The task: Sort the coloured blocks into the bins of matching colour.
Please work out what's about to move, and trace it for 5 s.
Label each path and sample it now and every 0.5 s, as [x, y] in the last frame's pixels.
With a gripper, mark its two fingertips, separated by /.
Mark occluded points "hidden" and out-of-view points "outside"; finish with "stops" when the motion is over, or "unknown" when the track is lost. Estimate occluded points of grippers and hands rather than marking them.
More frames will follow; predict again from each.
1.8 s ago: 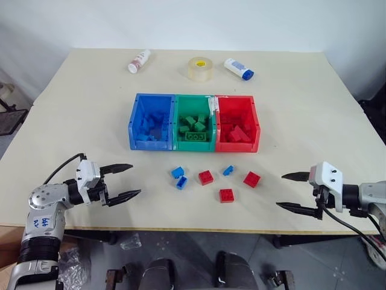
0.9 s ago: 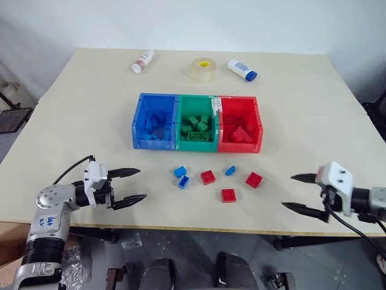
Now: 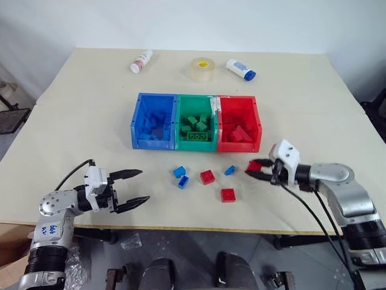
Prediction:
red square block: [253, 167] [240, 120] [239, 119] [237, 118] [237, 118] [236, 118] [236, 118] [235, 118] [236, 118] [235, 117] [232, 117]
red square block: [228, 195] [227, 195] [226, 195] [226, 192] [224, 177] [226, 129] [226, 116] [224, 115] [225, 115] [224, 115] hidden
narrow blue block: [230, 170] [229, 170] [228, 170] [227, 170] [227, 170] [227, 170] [227, 170] [226, 170] [226, 170] [219, 160] [175, 131]
left gripper: [143, 172]/[150, 197] [146, 164]/[154, 189] [146, 164]/[153, 188] [147, 164]/[154, 189] [145, 168]/[152, 194] [146, 166]/[154, 191] [146, 165]/[154, 191] [145, 165]/[152, 190] [147, 169]/[155, 195] stops
right gripper: [249, 161]/[244, 172] [246, 103]/[229, 121] [253, 150]/[244, 174] [239, 178]/[236, 203] [223, 169]/[221, 184] [233, 118]/[220, 138] [265, 152]/[258, 178] [273, 165]/[268, 193] [237, 164]/[234, 185] [217, 154]/[214, 167] [173, 112]/[168, 128]

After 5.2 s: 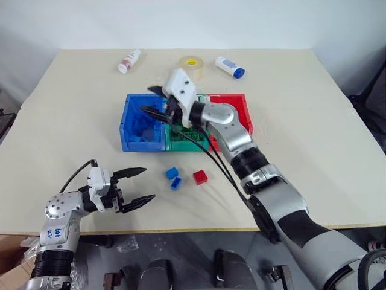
red square block: [200, 177] [201, 177] [202, 177] [203, 177] [208, 175] [218, 171] [229, 172] [227, 172] [234, 161] [237, 120] [236, 121]
right gripper: [147, 88]/[140, 108] [184, 117]/[175, 140] [228, 152]/[225, 177] [223, 163]/[221, 189] [203, 149]/[199, 170] [212, 123]/[208, 135] [231, 129]/[224, 149] [227, 163]/[222, 187] [222, 154]/[218, 165] [231, 108]/[222, 122] [240, 110]/[227, 135]

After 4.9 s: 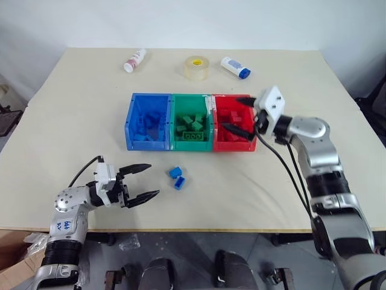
blue rectangular block: [179, 182] [177, 183] [180, 182] [180, 182] [171, 162] [162, 141] [154, 125] stops
blue rectangular block: [176, 173] [173, 173] [176, 173] [177, 173] [178, 173] [178, 172] [177, 172] [179, 172] [178, 172] [177, 160] [147, 105]
left gripper: [152, 165]/[160, 190] [126, 181]/[135, 205] [152, 170]/[165, 195] [180, 169]/[191, 189] [168, 147]/[181, 164] [155, 125]/[171, 139] [143, 109]/[162, 126] [130, 174]/[136, 201] [164, 169]/[169, 186] [175, 157]/[181, 167] [142, 102]/[153, 111]
right gripper: [235, 99]/[221, 124] [259, 153]/[253, 179] [255, 156]/[250, 182] [252, 158]/[245, 184] [252, 157]/[245, 183] [253, 156]/[245, 182] [253, 155]/[245, 180] [252, 154]/[244, 179] [250, 155]/[243, 181] [250, 156]/[242, 182] [249, 152]/[241, 178]

